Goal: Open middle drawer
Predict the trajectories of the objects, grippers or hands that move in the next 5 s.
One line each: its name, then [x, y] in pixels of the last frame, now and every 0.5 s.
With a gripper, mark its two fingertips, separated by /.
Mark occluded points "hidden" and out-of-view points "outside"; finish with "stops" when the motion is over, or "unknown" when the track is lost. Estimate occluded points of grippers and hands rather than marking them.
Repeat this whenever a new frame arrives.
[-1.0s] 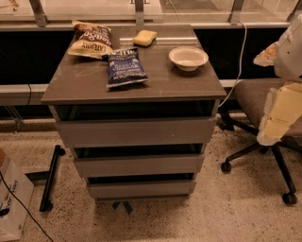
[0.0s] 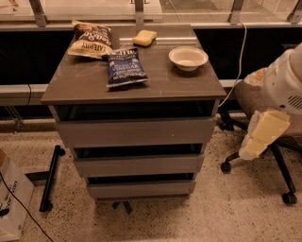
robot gripper: [244, 156]/[245, 80] [224, 163]/[229, 95] [215, 165]/[220, 105] [205, 173]/[210, 116] [196, 184]/[202, 133] [190, 192]/[198, 144] [188, 197]/[197, 154] [186, 199]/[195, 156] [180, 195]/[193, 155] [176, 189]/[189, 151] [173, 185]/[185, 150]

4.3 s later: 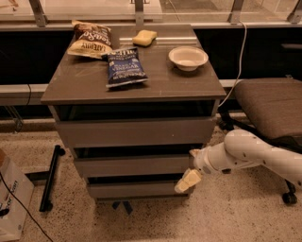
grey drawer: [139, 163] [139, 163] [139, 163] [139, 163] [139, 165] [139, 168] [139, 171] [139, 171] [139, 171] [139, 172] [139, 174]
robot gripper: [177, 190]/[190, 152] [174, 186]/[186, 150] [171, 182]/[183, 149] [168, 179]/[180, 150] [168, 178]/[178, 154] [168, 180]/[176, 159] [168, 187]/[173, 164] [167, 186]/[176, 156] [171, 191]/[178, 159] [175, 198]/[180, 165] [176, 193]/[180, 171]

